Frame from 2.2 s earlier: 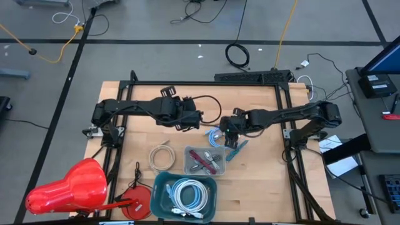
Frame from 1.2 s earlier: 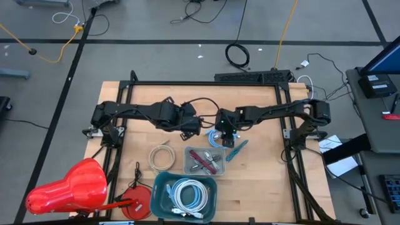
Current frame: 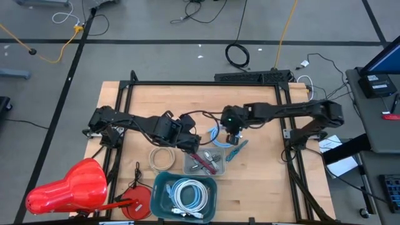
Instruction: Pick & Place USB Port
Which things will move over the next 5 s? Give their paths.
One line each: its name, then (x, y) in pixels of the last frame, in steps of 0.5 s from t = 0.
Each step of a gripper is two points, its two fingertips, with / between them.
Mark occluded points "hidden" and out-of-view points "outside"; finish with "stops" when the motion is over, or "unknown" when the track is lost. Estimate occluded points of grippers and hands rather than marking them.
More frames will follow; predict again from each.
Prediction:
silver USB hub: (229, 129) (208, 152) (208, 153) stops
robot's left gripper: (183, 126)/(186, 130) (183, 125)/(186, 128) (178, 127)/(181, 130) (177, 124)/(180, 126) (190, 132)/(195, 136) (202, 135)/(207, 139) (215, 134)/(220, 138) (207, 145)/(211, 150) (191, 143)/(196, 148) (161, 128)/(168, 131) (149, 145)/(156, 147)
robot's right gripper: (226, 130)/(226, 129) (210, 157)/(210, 156) (209, 159)/(210, 153) (216, 154)/(217, 145) (230, 146)/(231, 138) (230, 146)/(230, 138) (224, 148)/(224, 140) (225, 147)/(225, 139) (226, 143)/(227, 136) (233, 142)/(234, 134) (233, 141)/(235, 133)

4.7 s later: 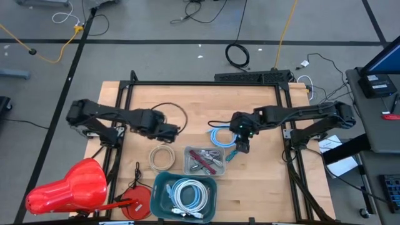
coiled beige cable: (162, 157) (162, 157) (161, 157) (174, 154) (182, 173) (181, 195) (177, 197) stops
robot's left gripper: (151, 132)/(159, 134) (148, 150)/(154, 153) (149, 153)/(155, 154) (158, 144)/(159, 144) (175, 167)/(176, 168) (168, 186)/(169, 187) (162, 185)/(166, 189) (171, 165)/(177, 168) (184, 140)/(189, 144) (185, 136)/(190, 141) (185, 134)/(189, 140)
robot's right gripper: (234, 142)/(236, 135) (232, 140)/(234, 132) (231, 140)/(233, 132) (231, 140)/(233, 132) (231, 140)/(233, 132) (231, 139)/(232, 132) (231, 138)/(232, 130) (231, 138)/(233, 131) (231, 135)/(234, 129) (229, 131)/(233, 126) (228, 130)/(233, 126)

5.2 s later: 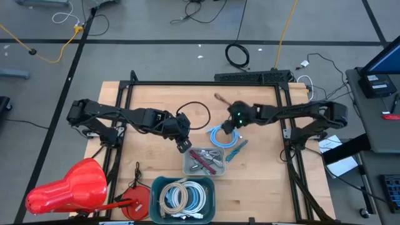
teal utility knife: (237, 151) (237, 151) (237, 151) (237, 151) (241, 153) (238, 151) (216, 153) (203, 164) stops
robot's left gripper: (185, 132)/(189, 137) (185, 131)/(188, 137) (182, 133)/(186, 139) (181, 134)/(185, 139) (181, 133)/(185, 139) (180, 127)/(184, 132) (177, 120)/(183, 124) (177, 121)/(183, 126) (193, 112)/(198, 116) (208, 125)/(212, 129) (215, 125)/(218, 131)
robot's right gripper: (222, 127)/(226, 124) (235, 150)/(235, 142) (237, 157)/(236, 149) (235, 154)/(234, 147) (241, 156)/(241, 156) (244, 150)/(244, 150) (214, 152)/(214, 152) (206, 158)/(207, 155) (220, 152)/(221, 145) (251, 127)/(255, 121) (245, 139)/(250, 134)

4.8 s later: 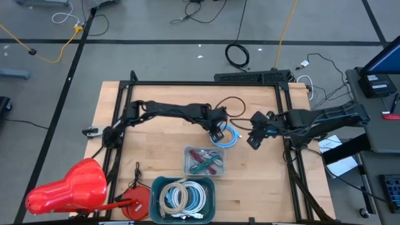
coiled blue cable: (223, 136) (224, 136) (221, 136) (211, 131) (198, 162) (194, 182) (186, 197) (180, 203) stops
robot's left gripper: (213, 125)/(217, 130) (215, 126)/(218, 131) (213, 130)/(214, 131) (209, 117)/(210, 118) (190, 149)/(191, 151) (188, 171)/(189, 173) (175, 188)/(176, 190) (169, 196)/(170, 198) (167, 196)/(168, 197) (165, 188)/(168, 191) (170, 192)/(175, 196)
robot's right gripper: (249, 133)/(253, 127) (247, 143)/(251, 139) (246, 139)/(250, 135) (246, 135)/(250, 131) (243, 129)/(248, 126) (243, 133)/(247, 128) (241, 136)/(244, 130) (238, 135)/(241, 130) stops

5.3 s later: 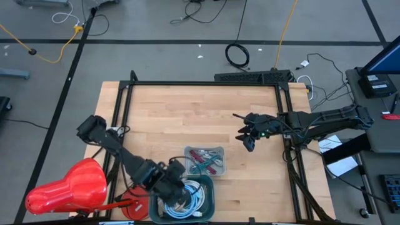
silver USB hub: (211, 154) (211, 154) (211, 154) (211, 154) (209, 154) (199, 154) (191, 154) stops
teal utility knife: (205, 164) (205, 164) (205, 164) (205, 164) (203, 164) (195, 164) (189, 163) stops
clear plastic container: (204, 161) (204, 161) (204, 161) (204, 161) (202, 161) (193, 162) (186, 161) stops
robot's left gripper: (181, 182)/(184, 186) (186, 147)/(187, 148) (158, 154)/(158, 154) (156, 161)/(156, 161) (158, 143)/(158, 143) (157, 135)/(157, 136) (156, 138)/(156, 138) (158, 129)/(158, 129) (146, 109)/(146, 109) (142, 120)/(142, 120) (144, 124)/(144, 124)
robot's right gripper: (236, 137)/(238, 132) (237, 140)/(239, 135) (240, 143)/(240, 143) (235, 151)/(235, 151) (221, 157)/(221, 157) (213, 159)/(213, 159) (206, 160)/(206, 160) (207, 158)/(207, 158) (233, 132)/(233, 132) (250, 130)/(250, 130) (247, 133)/(247, 133)

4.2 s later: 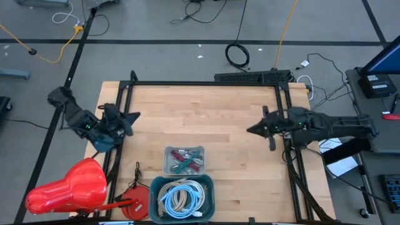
robot's left gripper: (142, 113)/(142, 113) (143, 122)/(143, 122) (144, 123)/(144, 123) (145, 127)/(145, 127) (145, 137)/(145, 137) stops

